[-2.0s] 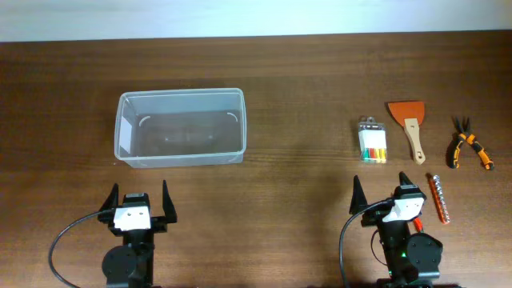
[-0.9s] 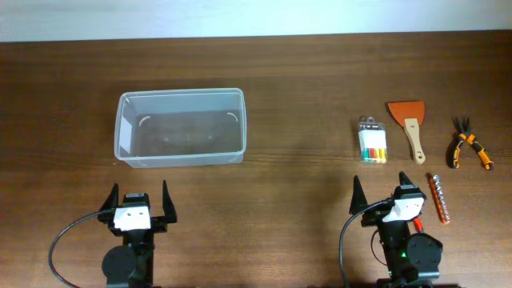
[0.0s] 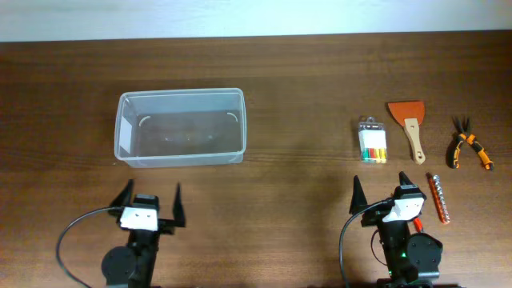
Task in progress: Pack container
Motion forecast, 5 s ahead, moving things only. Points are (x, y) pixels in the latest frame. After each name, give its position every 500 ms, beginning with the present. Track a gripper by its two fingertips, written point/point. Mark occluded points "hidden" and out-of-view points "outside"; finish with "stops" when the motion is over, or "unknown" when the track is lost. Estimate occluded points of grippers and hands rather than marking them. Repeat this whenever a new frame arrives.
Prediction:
robot's left gripper: (130, 181)/(174, 184) (156, 176)/(198, 192) (124, 153)/(171, 159) (101, 68)/(151, 76) (99, 75)/(146, 78) (84, 84)/(133, 86) (83, 91)/(131, 93) (87, 101)/(135, 103) (93, 103)/(140, 105) (95, 110)/(142, 111) (96, 112)/(142, 113)
robot's right gripper: (355, 179)/(396, 174) (356, 177)/(397, 173) (357, 175)/(400, 169) (348, 185)/(389, 171) (352, 173)/(396, 154) (272, 116)/(308, 102) (247, 117)/(285, 110) (240, 127)/(276, 122) (229, 125)/(267, 120) (232, 125)/(269, 122) (236, 131)/(272, 126)

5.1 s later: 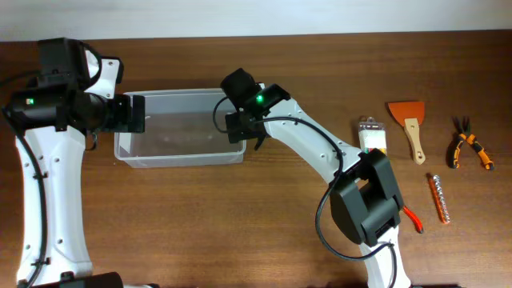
clear plastic container: (181, 128) (181, 128) (189, 127) (197, 126) (204, 125) (209, 127) (225, 133) (250, 139) (271, 132) (280, 132) (275, 137)
robot's right gripper: (236, 133)/(272, 127) (236, 132)/(272, 127) (243, 124)/(279, 123) (251, 120)/(286, 119) (260, 121)/(275, 119) (267, 123)/(272, 122) (275, 129)/(275, 128) (315, 136)/(316, 136) (336, 127)/(336, 127) (339, 132)/(340, 132) (336, 138)/(336, 138)

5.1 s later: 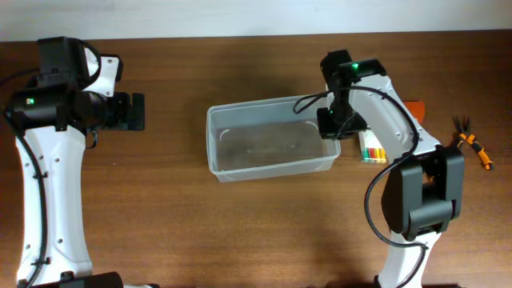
clear plastic container: (274, 138) (269, 136) (268, 133) stops
robot's right gripper: (334, 139)/(334, 139) (330, 141)/(331, 141) (328, 138)/(329, 138) (328, 138)/(329, 138) (327, 139)/(330, 139) (326, 140)/(327, 140) stops

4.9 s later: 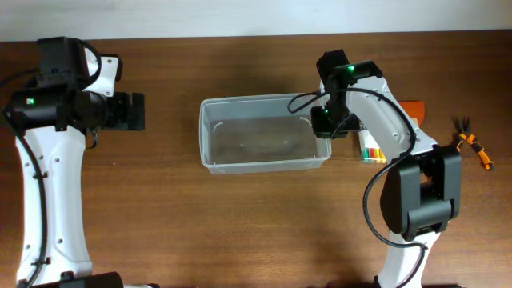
robot's right gripper: (323, 137)/(326, 137) (322, 137)/(325, 137) (322, 137)/(324, 137) (321, 136)/(324, 137) (316, 136)/(328, 138) (311, 120)/(349, 123) (381, 105)/(422, 107) (372, 114)/(409, 115) (358, 127)/(392, 130) (358, 142)/(392, 145) (359, 141)/(392, 143)

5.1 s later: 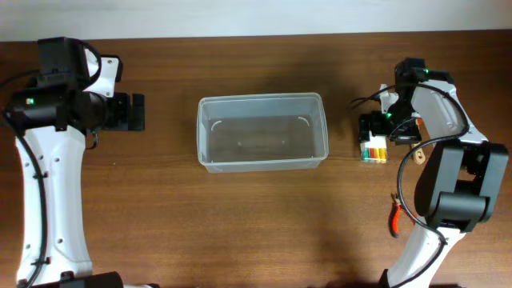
clear pack of multicoloured small tools: (373, 141) (373, 141) (373, 141) (373, 141) (373, 141) (373, 141) (373, 141) (373, 141) (373, 141) (374, 138) (368, 122)
robot's right gripper: (359, 141)/(393, 143) (352, 142)/(385, 143) (352, 143)/(386, 142) (352, 142)/(385, 141) (359, 144)/(392, 143) (356, 148)/(389, 147) (356, 145)/(387, 144) (355, 145)/(387, 144) (358, 145)/(384, 144) (361, 145)/(383, 144) (362, 133)/(379, 132)

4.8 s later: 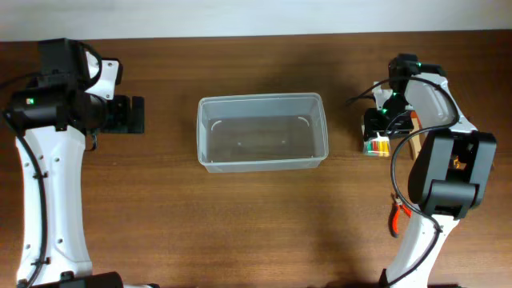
clear pack of multicoloured small tools: (375, 134) (358, 102) (309, 109) (272, 121) (274, 136) (270, 134) (267, 137) stops
robot's right gripper: (365, 139)/(382, 138) (347, 106)/(366, 102) (295, 122)/(310, 110) (265, 130)/(280, 116) (265, 142)/(279, 129) (263, 141)/(278, 127) (259, 142)/(279, 124) (303, 84)/(342, 73) (425, 81)/(468, 80) (408, 117)/(443, 117) (397, 134)/(430, 133)

